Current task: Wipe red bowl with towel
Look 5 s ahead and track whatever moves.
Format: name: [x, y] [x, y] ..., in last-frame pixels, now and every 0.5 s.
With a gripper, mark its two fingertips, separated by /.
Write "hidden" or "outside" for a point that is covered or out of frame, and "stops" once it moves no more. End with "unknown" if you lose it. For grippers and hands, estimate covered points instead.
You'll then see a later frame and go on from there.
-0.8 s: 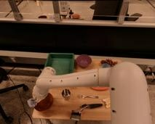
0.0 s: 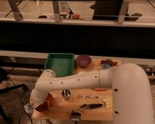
blue-grey towel: [29, 109] [30, 112] [34, 113] [38, 113] [39, 110] [36, 107] [32, 105] [31, 106] [30, 110] [33, 112] [37, 113]
robot's right gripper: [33, 106]/[32, 105] [34, 109]/[33, 109] [38, 110]/[37, 110] [42, 111]/[41, 110] [43, 108]/[42, 107] [40, 104]/[39, 103] [36, 102]/[35, 101] [35, 104]/[34, 103] [34, 107]/[33, 106] [37, 110]/[36, 109] [42, 111]/[41, 110]

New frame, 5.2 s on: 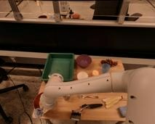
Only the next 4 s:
blue-grey towel: [39, 113] [36, 109] [34, 105] [35, 103] [36, 103] stops
robot's right gripper: [42, 111]/[42, 110] [40, 106]/[39, 106] [37, 103]/[37, 102] [38, 100]/[38, 99] [40, 100]/[39, 99] [40, 99]/[39, 99] [40, 100]/[39, 99] [43, 104]/[35, 96] [46, 106]/[33, 92]

